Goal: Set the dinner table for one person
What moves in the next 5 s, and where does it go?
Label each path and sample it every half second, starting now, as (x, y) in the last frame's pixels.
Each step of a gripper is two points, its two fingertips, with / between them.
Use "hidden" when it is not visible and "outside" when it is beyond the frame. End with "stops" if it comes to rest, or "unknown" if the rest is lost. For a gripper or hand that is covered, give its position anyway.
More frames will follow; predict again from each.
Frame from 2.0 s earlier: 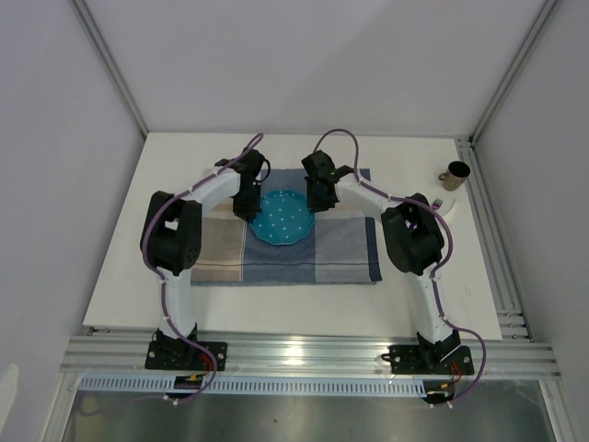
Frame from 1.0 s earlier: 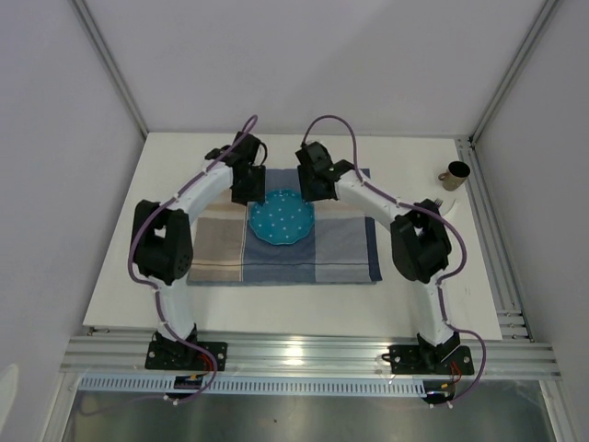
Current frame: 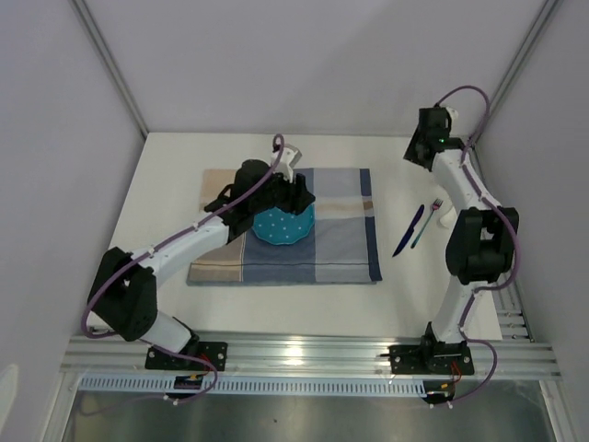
brown metal mug: hidden (455, 176) (455, 176) (454, 176) (452, 176) (442, 173) (390, 168) (354, 192) (339, 200) (347, 188) (346, 193)
robot's left gripper: (300, 189)/(313, 196) (315, 204)/(329, 214) (315, 213)/(329, 224) (314, 215)/(327, 226) (313, 217)/(326, 228) (315, 217)/(328, 228) (312, 207)/(324, 217) (303, 201)/(316, 209) (302, 208)/(315, 215) (292, 204)/(305, 210) (287, 202)/(302, 209)
robot's right gripper: (411, 158)/(422, 162) (444, 161)/(455, 167) (451, 161)/(461, 166) (444, 171)/(454, 176) (450, 175)/(450, 176) (444, 173)/(444, 173) (381, 160)/(381, 160) (349, 201)/(349, 201) (338, 210)/(338, 210) (343, 194)/(343, 194) (338, 201)/(339, 200)

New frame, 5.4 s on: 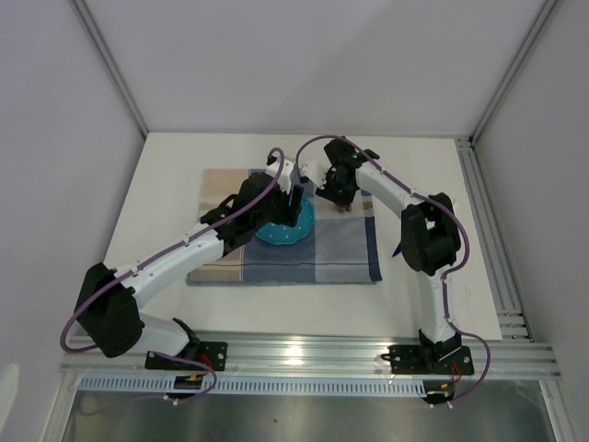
robot's left gripper: (279, 199)/(300, 207) (274, 197)/(296, 203) (278, 196)/(300, 203) (277, 195)/(298, 200) (277, 194)/(297, 198) (279, 195)/(298, 199) (281, 195)/(300, 199) (284, 196)/(301, 200) (285, 196)/(302, 200) (285, 198)/(303, 202) (277, 187)/(303, 192)
robot's right gripper: (340, 206)/(341, 202) (338, 202)/(342, 194) (347, 164)/(355, 157) (377, 149)/(377, 149) (374, 153)/(392, 163) (358, 155)/(376, 165) (344, 180)/(360, 186) (353, 198)/(357, 199) (353, 194)/(353, 194) (338, 193)/(361, 197) (366, 183)/(393, 188)

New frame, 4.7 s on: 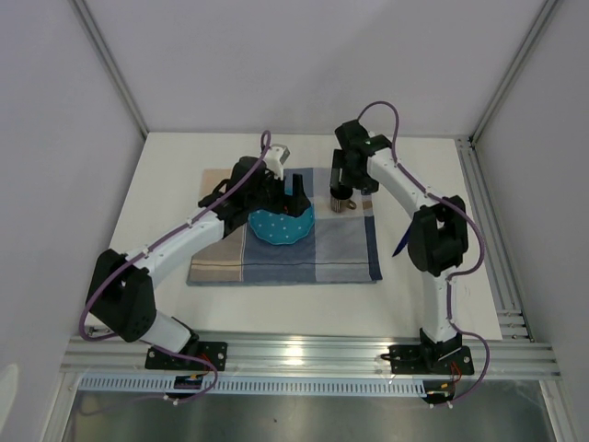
white ceramic spoon: hidden hidden hidden hidden (449, 215) (449, 215) (449, 215) (449, 214) (448, 214) (448, 212) (433, 202)
robot's left gripper: (282, 196)/(309, 203) (278, 189)/(302, 194) (287, 199)/(309, 202) (287, 201)/(308, 204) (296, 208)/(318, 214) (301, 213)/(324, 220) stops
robot's right gripper: (340, 189)/(365, 192) (380, 190)/(406, 197) (398, 222)/(420, 231) (403, 223)/(420, 231) (411, 210)/(427, 219) (447, 190)/(460, 202) (446, 206)/(458, 216) (453, 210)/(463, 219) (450, 211)/(459, 219) (452, 212)/(455, 215) (453, 196)/(456, 199)

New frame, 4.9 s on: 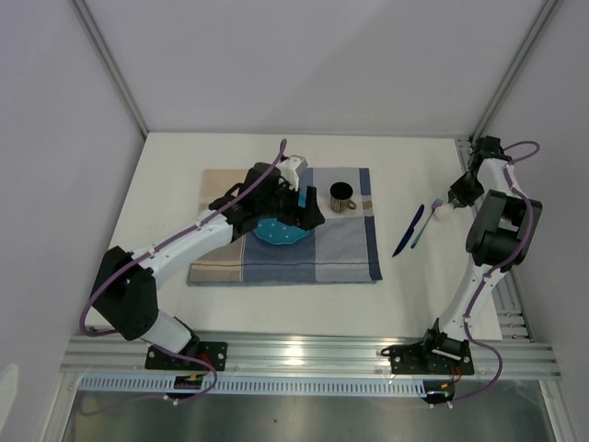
white ceramic spoon: (446, 207) (402, 191) (368, 214) (346, 240) (341, 232) (341, 237) (345, 241) stops
robot's left gripper: (301, 211)/(324, 220) (294, 201)/(318, 211) (285, 194)/(310, 202) (285, 194)/(310, 202) (287, 195)/(311, 204) (291, 202)/(313, 209) stops
robot's right gripper: (452, 203)/(455, 206) (402, 183)/(406, 185) (366, 207)/(370, 208) (341, 234)/(346, 234) (336, 227)/(340, 225) (332, 235)/(333, 232) (341, 242)/(342, 238) (341, 239)/(344, 233) (328, 207)/(348, 189) (356, 197)/(385, 204) (380, 209)/(396, 225)

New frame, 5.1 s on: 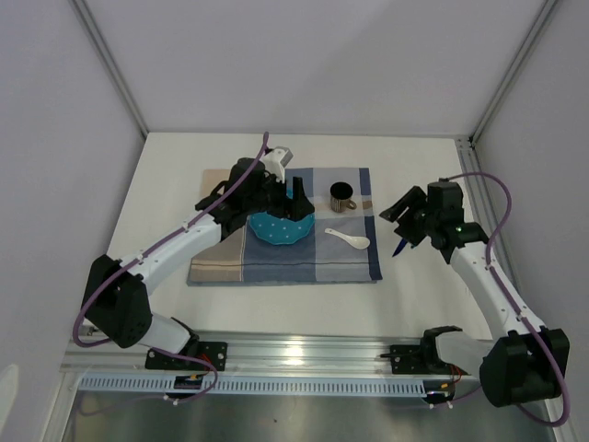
white ceramic spoon: (349, 239) (349, 239) (349, 239) (347, 236) (347, 237) (346, 238) (346, 238) (346, 238) (343, 236) (337, 224) (337, 206)
robot's right gripper: (381, 214)/(395, 229) (378, 247)/(385, 252) (370, 250)/(376, 254) (364, 244)/(369, 247) (361, 241)/(366, 244) (358, 242)/(363, 246) (358, 238)/(365, 243) (359, 239)/(367, 244) (362, 245)/(364, 247) (358, 222)/(358, 222) (355, 195)/(355, 195)

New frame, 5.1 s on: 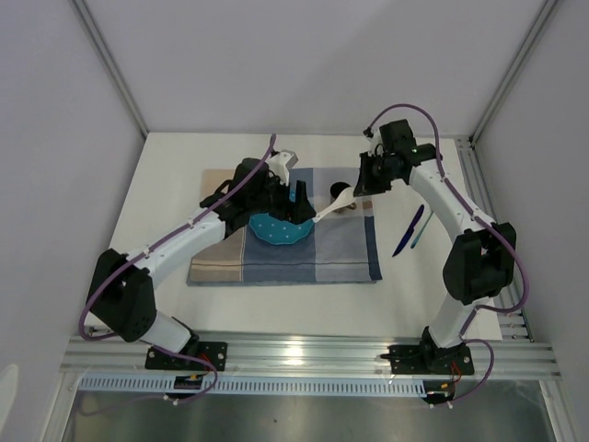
white ceramic spoon: (337, 203) (334, 239) (335, 241) (335, 243) (332, 242) (327, 234) stops
robot's left gripper: (294, 206)/(315, 213) (294, 205)/(315, 212) (296, 206)/(316, 213) (297, 205)/(316, 212) (297, 205)/(316, 212) (296, 204)/(316, 212) (296, 204)/(316, 212) (295, 203)/(315, 211) (278, 189)/(300, 193) (276, 175)/(298, 175) (254, 179)/(280, 179)
robot's right gripper: (355, 194)/(355, 194) (348, 224)/(348, 224) (345, 226)/(345, 226) (337, 220)/(337, 220) (330, 221)/(330, 221) (326, 213)/(326, 213) (324, 216)/(327, 213) (323, 188)/(331, 182) (346, 175)/(365, 172) (347, 173)/(368, 172) (344, 187)/(359, 187)

